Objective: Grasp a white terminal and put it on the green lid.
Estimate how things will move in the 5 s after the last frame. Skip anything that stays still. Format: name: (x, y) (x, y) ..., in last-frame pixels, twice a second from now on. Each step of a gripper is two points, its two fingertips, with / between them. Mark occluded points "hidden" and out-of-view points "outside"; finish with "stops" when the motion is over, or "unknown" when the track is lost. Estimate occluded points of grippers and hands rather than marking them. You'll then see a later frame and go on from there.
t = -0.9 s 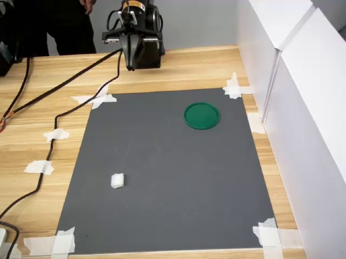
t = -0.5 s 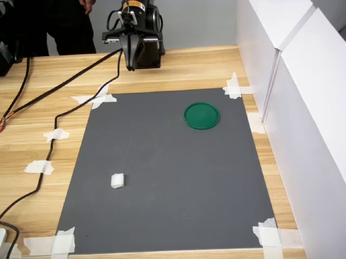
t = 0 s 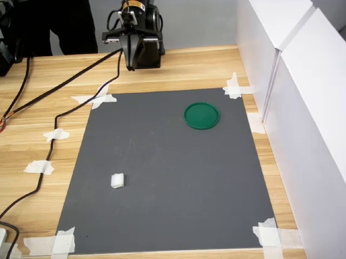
gripper: (132, 71)/(132, 71) (132, 71)/(132, 71) (133, 70)/(133, 70) (120, 36)/(120, 36) (118, 47)/(118, 47) (140, 87)/(133, 89) (152, 121)/(118, 134) (156, 146)/(122, 158) (144, 152)/(108, 162) (133, 155)/(98, 165) (132, 174)/(97, 185)

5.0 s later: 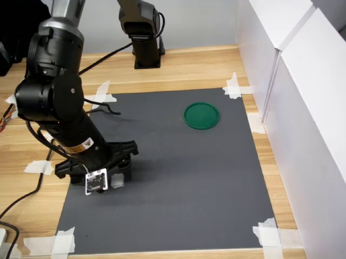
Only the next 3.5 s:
white terminal block: (117, 181) (117, 181) (142, 146) (166, 111) (201, 104) (203, 108) (197, 107) (196, 107)
gripper: (132, 174)/(97, 185) (133, 174)/(110, 182) (122, 156)/(108, 160) (164, 104)/(152, 110) (208, 98)/(201, 106) (205, 105)/(198, 113) (208, 96)/(192, 112) (165, 69)/(143, 75)

